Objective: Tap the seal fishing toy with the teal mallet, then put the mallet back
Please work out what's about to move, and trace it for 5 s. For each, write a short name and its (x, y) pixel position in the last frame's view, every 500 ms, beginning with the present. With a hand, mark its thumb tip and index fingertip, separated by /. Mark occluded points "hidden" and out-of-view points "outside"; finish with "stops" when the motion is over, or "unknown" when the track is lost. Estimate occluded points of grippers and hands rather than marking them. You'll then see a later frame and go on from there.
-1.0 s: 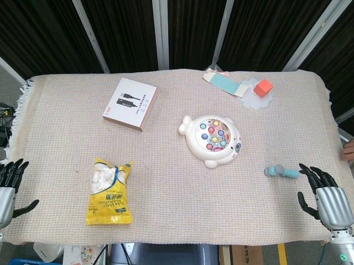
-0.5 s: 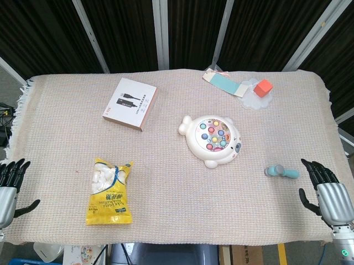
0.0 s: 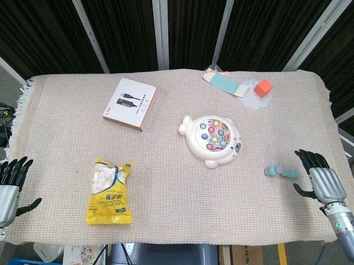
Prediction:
teal toy mallet: (281, 172) (281, 172) (281, 172) (281, 172) (281, 172) (281, 172) (281, 171) (282, 165) (266, 150) (237, 139) (230, 140)
left robot hand: (41, 199)/(33, 160) (43, 198)/(35, 160) (45, 198)/(38, 160) (44, 199)/(36, 160) (44, 198)/(36, 160) (44, 198)/(36, 160) (43, 199)/(36, 160) (43, 199)/(35, 160) (47, 198)/(41, 159) (48, 195)/(42, 157) (48, 194)/(43, 156)
right robot hand: (294, 184)/(295, 151) (293, 182)/(293, 153) (282, 182)/(279, 161) (280, 177)/(277, 165) (281, 176)/(279, 165) (281, 176)/(280, 167) (281, 173)/(283, 165) (281, 169)/(283, 161) (267, 154)/(266, 146) (240, 141)/(235, 133) (232, 141)/(227, 133)

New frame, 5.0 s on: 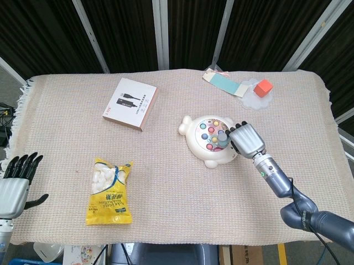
teal toy mallet: (230, 140) (231, 140) (226, 136) (220, 135) (224, 135) (243, 137) (265, 144) (271, 150) (273, 152) stops
right robot hand: (232, 141)/(227, 133) (232, 141)/(227, 134) (228, 138)/(223, 130) (222, 136)/(217, 128) (226, 137)/(221, 128) (244, 139)/(240, 130) (266, 147)/(264, 138) (272, 153)/(270, 144) (273, 156)/(272, 147) (274, 161)/(270, 146) (273, 162)/(267, 141)

